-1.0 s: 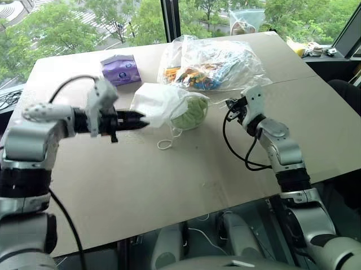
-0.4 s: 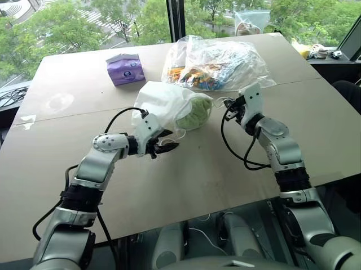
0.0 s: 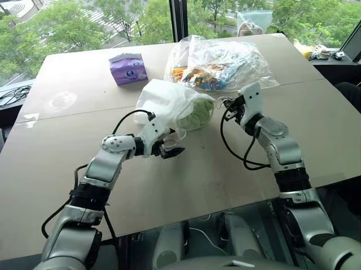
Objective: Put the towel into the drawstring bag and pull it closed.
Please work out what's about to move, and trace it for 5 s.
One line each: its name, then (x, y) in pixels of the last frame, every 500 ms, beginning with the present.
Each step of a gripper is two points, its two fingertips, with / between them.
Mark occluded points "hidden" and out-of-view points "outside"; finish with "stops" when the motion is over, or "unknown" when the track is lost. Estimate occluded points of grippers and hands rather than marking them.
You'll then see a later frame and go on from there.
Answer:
white drawstring bag: (175, 105) (173, 105) (186, 55) (187, 58) (187, 61) (173, 49) (172, 43) (170, 55) (171, 69) (176, 96) (185, 123)
green towel: (194, 113) (192, 113) (188, 55) (189, 53) (189, 52) (178, 43) (175, 43) (175, 62) (176, 75) (180, 101) (189, 126)
left gripper: (175, 131)/(185, 148) (179, 136)/(181, 138) (107, 43)/(110, 46) (111, 27)/(113, 29) (114, 11)/(117, 13) outside outside (71, 3)/(74, 3) (54, 33)/(57, 33) (80, 57)/(84, 58) (130, 86)/(135, 90)
right gripper: (225, 100)/(224, 102) (225, 100)/(224, 102) (269, 43)/(265, 46) outside outside outside outside (286, 3)/(283, 3) (295, 29)/(291, 29) (276, 61)/(273, 63) (249, 96)/(245, 101)

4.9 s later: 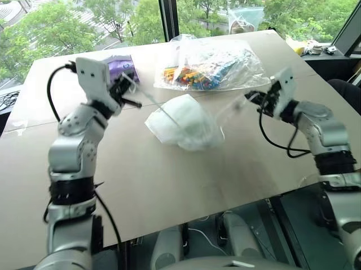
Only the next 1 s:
left gripper: (130, 73)/(133, 76) (130, 137)/(141, 148) (124, 139)/(138, 150)
right gripper: (248, 92)/(245, 96) (253, 113)/(247, 123) (254, 118)/(249, 131)

